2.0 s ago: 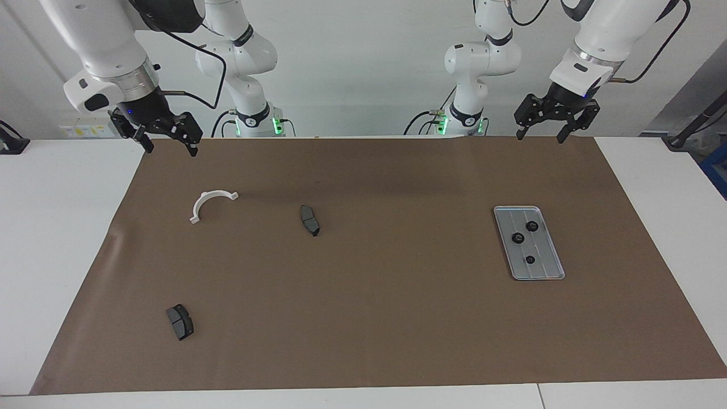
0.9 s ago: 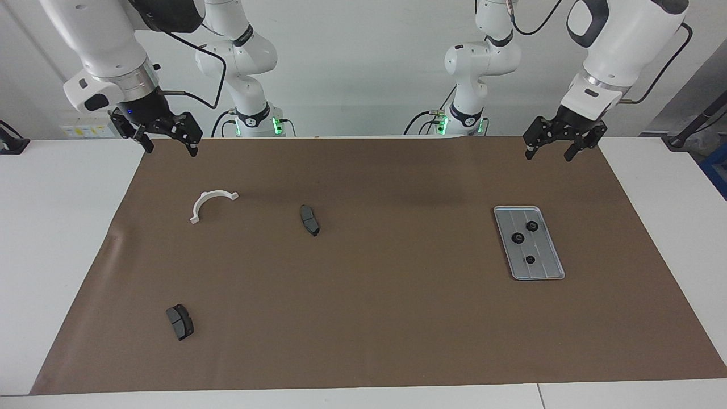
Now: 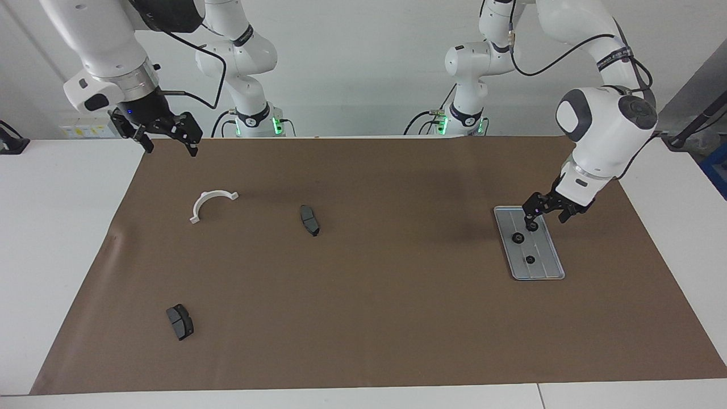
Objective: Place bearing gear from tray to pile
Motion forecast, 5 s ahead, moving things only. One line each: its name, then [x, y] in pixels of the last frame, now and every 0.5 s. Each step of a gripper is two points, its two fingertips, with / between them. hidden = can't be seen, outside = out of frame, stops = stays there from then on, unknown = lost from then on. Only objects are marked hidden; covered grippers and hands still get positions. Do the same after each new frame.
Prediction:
small black bearing gear: [530, 259] [530, 259] [530, 259] [530, 259] [530, 259] [530, 259] [530, 259] [529, 258] [502, 250] [441, 237] [394, 232]
robot's left gripper: [528, 226]/[559, 224] [519, 250]/[547, 245] [521, 255]/[541, 251] [519, 260]/[538, 256] [522, 261]/[537, 257] [525, 260]/[535, 258] [526, 260]/[533, 258] [522, 257]/[529, 255] [492, 246]/[499, 243] [427, 236]/[433, 231] [378, 234]/[384, 228]

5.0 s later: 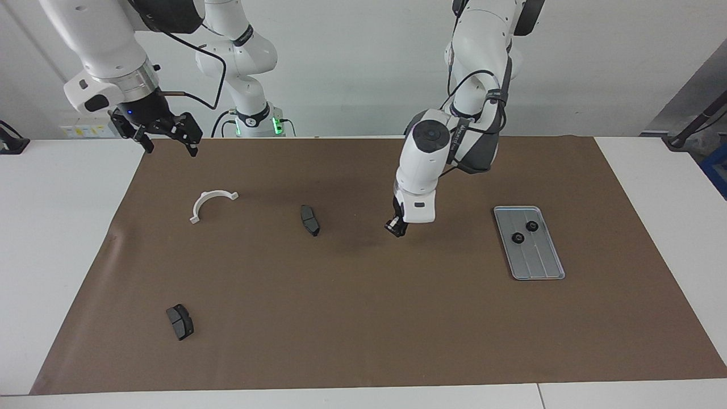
small black bearing gear: [396, 233] [360, 227] [356, 226] [354, 226] [354, 226] [354, 226] [354, 226] [354, 226] [354, 226] [354, 226] [347, 227]
black bearing gear: [518, 237] [518, 237] [518, 237] [518, 237] [518, 237] [518, 237] [518, 237] [518, 237] [518, 237] [518, 237] [489, 234]
robot's left gripper: [381, 234]/[386, 229] [352, 228]/[358, 224] [351, 233]/[368, 222] [428, 242]/[451, 233] [479, 232]/[503, 232] [508, 236]/[533, 238] [511, 237]/[533, 237] [510, 235]/[527, 236] [512, 237]/[524, 237] [514, 239]/[525, 239] [486, 235]/[497, 233]
robot's right gripper: [152, 150]/[192, 153] [152, 150]/[192, 153] [152, 150]/[192, 154] [163, 156]/[204, 158] [261, 197]/[298, 198] [324, 222]/[357, 221] [338, 226]/[368, 225] [342, 228]/[362, 227] [347, 226]/[363, 225] [351, 226]/[358, 226] [345, 227]/[352, 227]

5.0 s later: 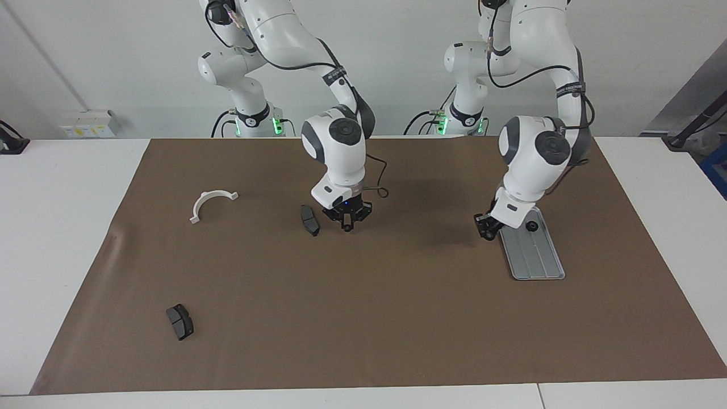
small black bearing gear: [346, 227] [276, 250] [224, 276] [224, 293] stops
black bearing gear: [487, 234] [423, 221] [376, 209] [361, 213] stops
robot's left gripper: [482, 235]/[493, 233] [420, 225]/[429, 220] [367, 209]/[375, 204] [355, 216]/[366, 210] [392, 228]/[416, 216] [475, 232]/[504, 227] [524, 228]/[554, 229] [522, 225]/[548, 226] [520, 222]/[540, 221] [523, 226]/[541, 225] [525, 227]/[540, 226]
robot's right gripper: [342, 227]/[349, 228] [269, 250]/[277, 251] [214, 276]/[222, 276] [220, 290]/[228, 292] [222, 293]/[229, 294] [220, 285]/[251, 287] [280, 245]/[314, 243] [326, 218]/[357, 214] [346, 208]/[374, 203] [354, 213]/[374, 209] [355, 215]/[374, 212]

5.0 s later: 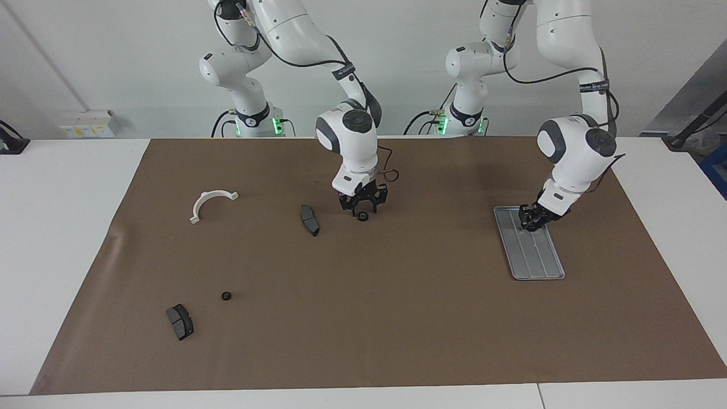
black bearing gear: [362, 216] [362, 216] [362, 216] [362, 216] [326, 224] [248, 235] [228, 250] [229, 254] stops
black bearing gear: [532, 226] [532, 226] [530, 227] [509, 229] [453, 224] [400, 212] [362, 210] [353, 212] [355, 220] stops
robot's left gripper: [525, 227]/[540, 226] [528, 227]/[539, 226] [528, 229]/[538, 228] [505, 233]/[515, 230] [452, 229]/[461, 223] [398, 217]/[406, 212] [354, 212]/[363, 208] [348, 217]/[358, 213] [348, 222]/[370, 213] [424, 233]/[448, 222] [502, 224]/[533, 219]
robot's right gripper: [355, 215]/[374, 212] [356, 216]/[373, 213] [356, 218]/[373, 215] [358, 219]/[369, 217] [323, 226]/[334, 225] [236, 237]/[249, 237] [220, 253]/[233, 253] [223, 256]/[235, 256] [213, 255]/[238, 256] [232, 246]/[266, 247] [307, 223]/[339, 224]

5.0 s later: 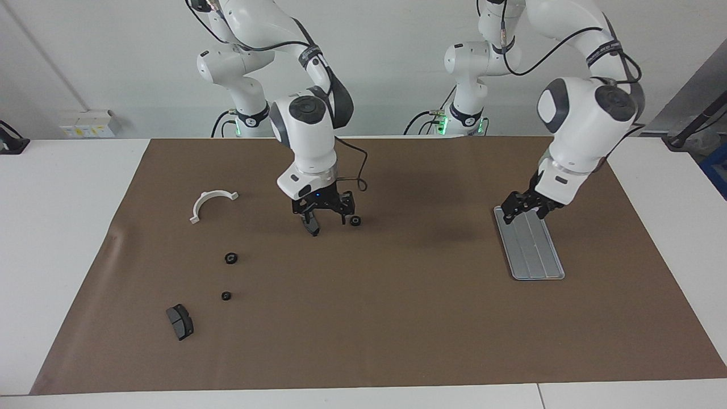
black bearing gear: [356, 220] [356, 220] [356, 220] [356, 220] [352, 222] [343, 225] [285, 246] [257, 257] stops
robot's left gripper: [508, 222]/[538, 217] [557, 183]/[593, 178] [555, 159]/[593, 154] [554, 169]/[590, 163] [571, 167]/[603, 160] [569, 167]/[602, 161] [546, 164]/[584, 162] [549, 161]/[587, 159] stops
robot's right gripper: [310, 222]/[343, 222] [340, 213]/[370, 212] [343, 221]/[366, 220] [346, 221]/[365, 220] [350, 221]/[361, 220] [342, 225]/[353, 225] [281, 246]/[293, 247] [249, 256]/[261, 256] [245, 259]/[261, 259] [224, 259]/[257, 262] [182, 225]/[219, 229]

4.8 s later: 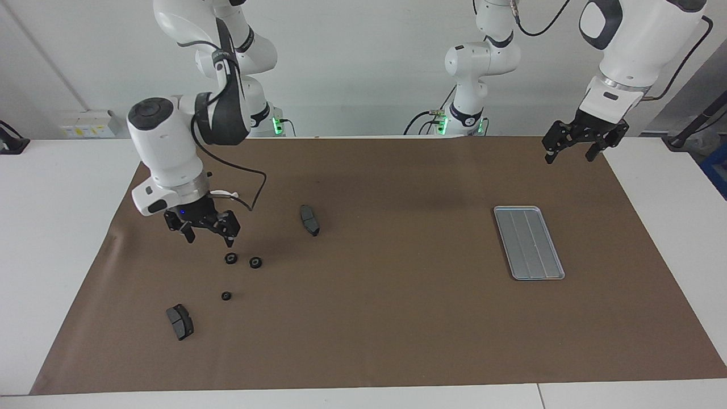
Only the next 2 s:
robot's right gripper: [194, 241]/[229, 245] [162, 192]/[200, 196] [144, 158]/[183, 162] [147, 152]/[187, 155] [144, 147]/[184, 151]

